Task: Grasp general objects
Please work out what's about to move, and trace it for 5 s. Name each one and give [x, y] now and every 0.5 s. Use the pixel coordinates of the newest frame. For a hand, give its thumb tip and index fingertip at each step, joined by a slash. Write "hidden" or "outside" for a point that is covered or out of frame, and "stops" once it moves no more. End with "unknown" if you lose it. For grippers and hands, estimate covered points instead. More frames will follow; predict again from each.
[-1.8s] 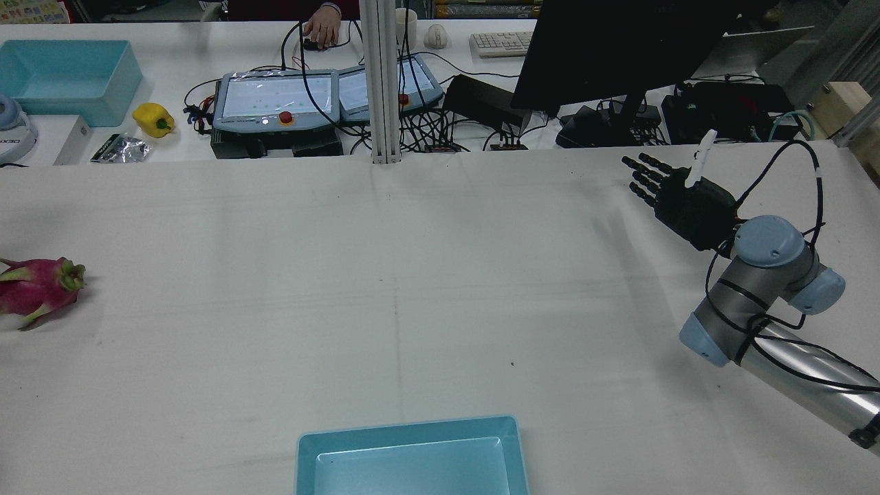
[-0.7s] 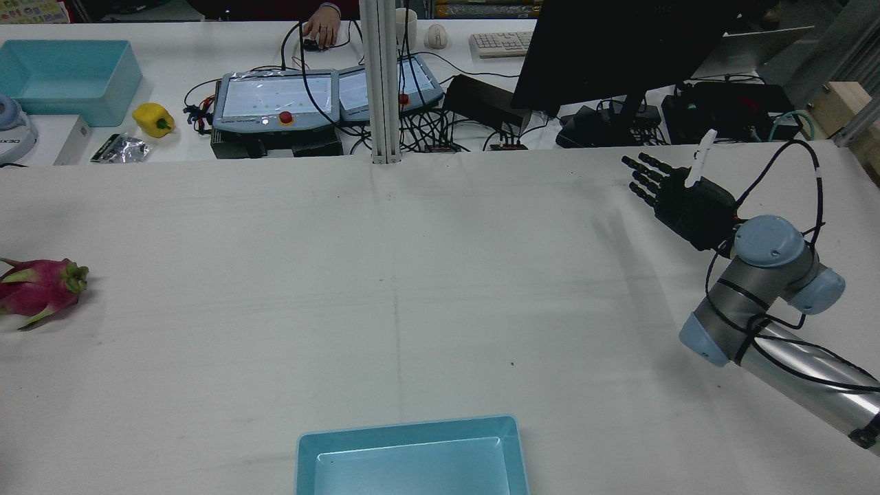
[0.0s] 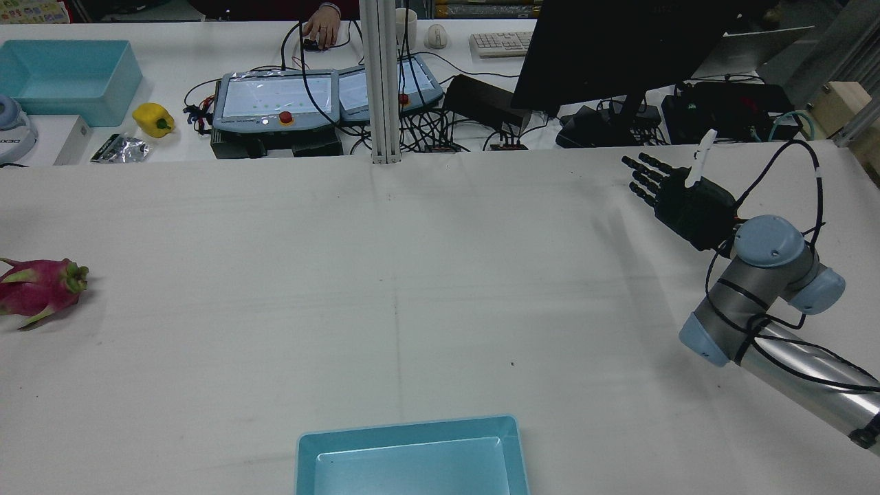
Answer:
left robot hand: outside [0, 247]/[26, 142] [41, 250]/[76, 136] [29, 262]/[67, 145] [11, 274]/[48, 163] [5, 287]/[43, 181] [35, 311]/[74, 202] [44, 332]/[88, 219] [51, 326]/[83, 223] [62, 327]/[92, 231] [65, 321]/[96, 235]

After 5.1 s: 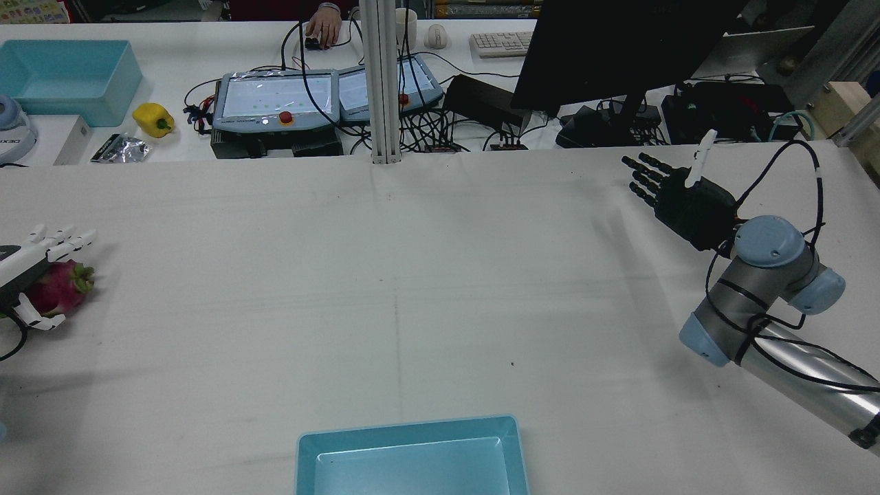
pink dragon fruit: [47, 289] [44, 292] [44, 291] [41, 274] [38, 241] [68, 241] [145, 299] [220, 360] [280, 419] [315, 447] [333, 453]
left robot hand: [63, 318]/[95, 234] [45, 322]/[93, 260] [52, 321]/[81, 272] [50, 307]/[76, 246] [22, 278]/[84, 218] [58, 273]/[119, 210] [124, 333]/[199, 269] [191, 396]/[277, 333] [246, 463]/[340, 401] [266, 491]/[383, 411] [261, 493]/[414, 383]

